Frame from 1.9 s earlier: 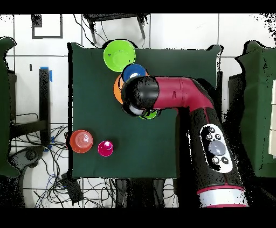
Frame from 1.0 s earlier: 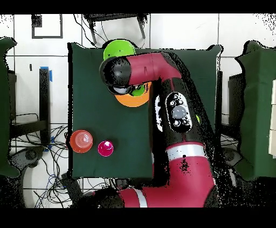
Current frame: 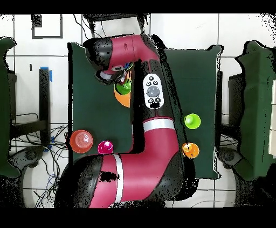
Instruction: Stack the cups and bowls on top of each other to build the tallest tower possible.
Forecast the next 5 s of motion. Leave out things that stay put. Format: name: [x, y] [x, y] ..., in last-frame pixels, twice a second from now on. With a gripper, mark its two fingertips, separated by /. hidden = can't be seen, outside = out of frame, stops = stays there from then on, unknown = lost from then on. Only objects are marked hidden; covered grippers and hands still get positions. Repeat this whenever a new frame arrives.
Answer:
green cup: [124, 86] [126, 80] [128, 78] [130, 76] [133, 77] [135, 79] [134, 81] [132, 83] [132, 83] [136, 82] hidden
gripper: [120, 82]/[120, 82] [122, 78]/[122, 78] [124, 76]/[124, 76] [125, 76]/[127, 78] [126, 79]/[133, 82] [128, 80]/[135, 83] [126, 82]/[133, 85] [123, 86]/[130, 89] [123, 86]/[130, 89] [127, 84]/[135, 88] [130, 82]/[139, 86]

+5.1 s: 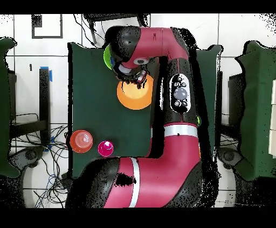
gripper: [130, 82]/[138, 86] [127, 82]/[135, 86] [124, 83]/[132, 86] [121, 83]/[129, 87] [117, 84]/[125, 87] [107, 91]/[115, 94] [100, 101]/[108, 104] [102, 111]/[110, 115] [95, 127]/[102, 131] [91, 122]/[97, 127] [89, 120]/[94, 125]

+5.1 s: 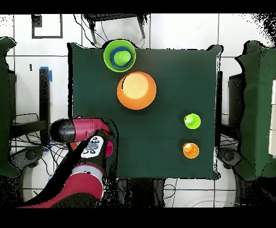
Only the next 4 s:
gripper: [87, 122]/[93, 127] [76, 126]/[82, 132] [73, 126]/[79, 132] [74, 125]/[80, 131] [72, 128]/[78, 133] [78, 133]/[83, 139] [82, 134]/[87, 140] [82, 136]/[83, 137] [83, 135]/[84, 135]

